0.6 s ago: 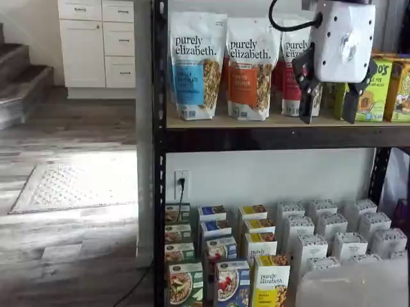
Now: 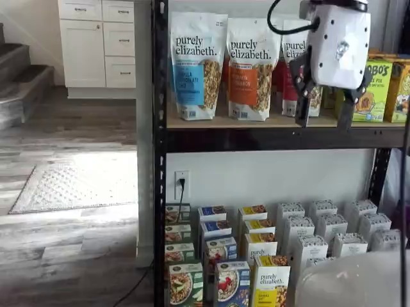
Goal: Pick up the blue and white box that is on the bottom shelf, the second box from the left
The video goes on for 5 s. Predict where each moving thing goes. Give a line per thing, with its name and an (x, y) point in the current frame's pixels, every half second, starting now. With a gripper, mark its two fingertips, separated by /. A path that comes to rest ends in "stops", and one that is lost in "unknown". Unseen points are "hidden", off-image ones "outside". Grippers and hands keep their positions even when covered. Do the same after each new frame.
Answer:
robot gripper: (302, 127)/(343, 131) (294, 142)/(333, 144) (285, 157)/(323, 157) (276, 178)/(311, 178) (265, 206)/(298, 205) (256, 222)/(288, 222) (251, 233)/(283, 232) (250, 240)/(282, 240) (245, 248)/(276, 249) (241, 250)/(271, 251) (238, 253)/(266, 254)

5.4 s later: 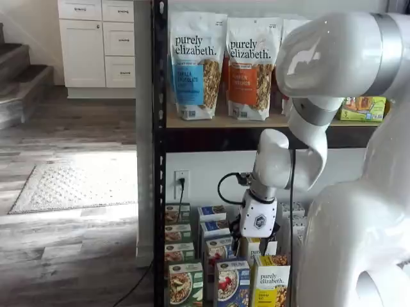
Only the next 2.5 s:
robot gripper: (234, 255)/(263, 256) (231, 257)/(258, 258) (227, 259)/(254, 259) (224, 262)/(251, 262) (223, 265)/(250, 265) (223, 267)/(250, 267)

